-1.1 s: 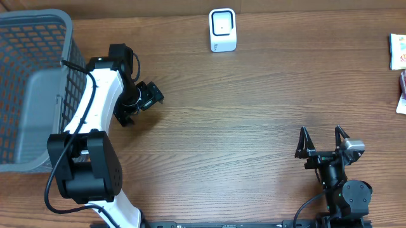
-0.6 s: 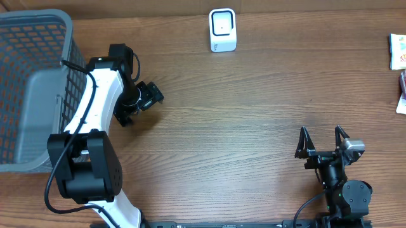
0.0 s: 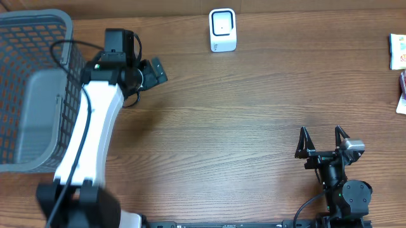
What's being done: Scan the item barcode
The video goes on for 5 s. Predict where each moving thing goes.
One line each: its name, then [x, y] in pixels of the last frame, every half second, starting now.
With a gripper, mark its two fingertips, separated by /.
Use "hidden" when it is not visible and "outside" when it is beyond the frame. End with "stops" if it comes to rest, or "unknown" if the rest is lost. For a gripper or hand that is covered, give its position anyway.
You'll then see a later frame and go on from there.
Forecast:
robot's left gripper: [132, 89]/[160, 75] [129, 109]/[166, 122] [131, 124]/[166, 134] [123, 133]/[157, 134] [120, 134]/[154, 133] [122, 135]/[155, 134] [120, 134]/[154, 133] stops

